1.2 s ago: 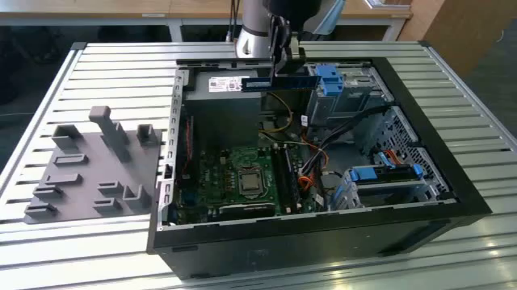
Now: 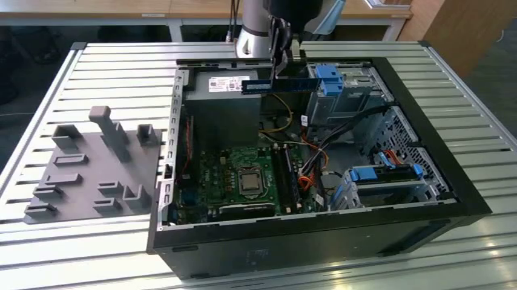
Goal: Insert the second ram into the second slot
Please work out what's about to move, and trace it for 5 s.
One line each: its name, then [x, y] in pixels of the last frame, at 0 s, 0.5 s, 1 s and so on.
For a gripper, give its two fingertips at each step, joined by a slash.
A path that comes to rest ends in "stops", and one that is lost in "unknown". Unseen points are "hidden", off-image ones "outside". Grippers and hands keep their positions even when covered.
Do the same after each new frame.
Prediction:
blue RAM stick: [280, 85] [281, 89] [282, 93] [283, 96] [284, 100] [284, 102] [284, 102] stops
gripper: [278, 85]/[278, 87] [279, 90]/[279, 92] [280, 96]/[281, 97] [281, 100]/[282, 101] [281, 100]/[281, 102] stops

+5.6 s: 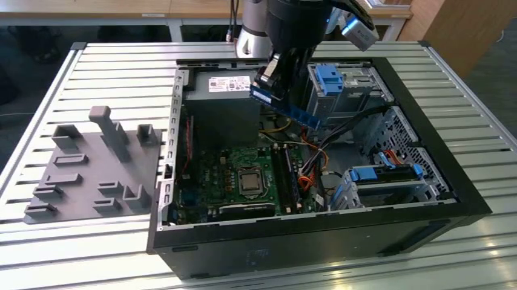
blue RAM stick: [284, 107] [284, 108] [284, 110] [284, 112] [284, 113] [284, 114] [283, 115] [282, 116] [282, 118] [282, 122] [281, 127]
gripper: [281, 105]/[280, 106] [282, 106]/[280, 107] [282, 107]/[280, 108] [282, 108]/[280, 109] [282, 110]/[280, 110] [282, 111]/[280, 112] [282, 112]/[280, 113] [282, 114]/[280, 114] [282, 116]/[280, 116] [282, 119]/[280, 119] [282, 122]/[279, 122]

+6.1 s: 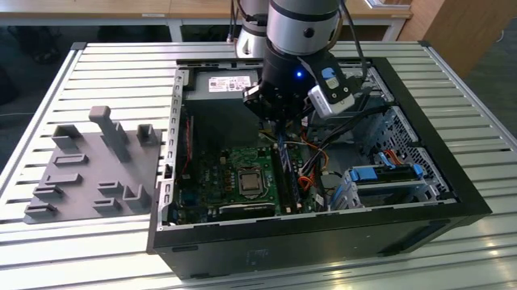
blue RAM stick: [280, 138] [280, 142] [280, 145] [280, 149] [280, 153] [280, 155] [281, 159] [281, 163] [281, 167] stops
gripper: [281, 131]/[279, 131] [281, 135]/[279, 135] [281, 138]/[279, 138] [281, 141]/[279, 141] [282, 144]/[280, 144] [282, 146]/[280, 146] [282, 149]/[279, 149] [282, 152]/[280, 152] [282, 156]/[280, 156] stops

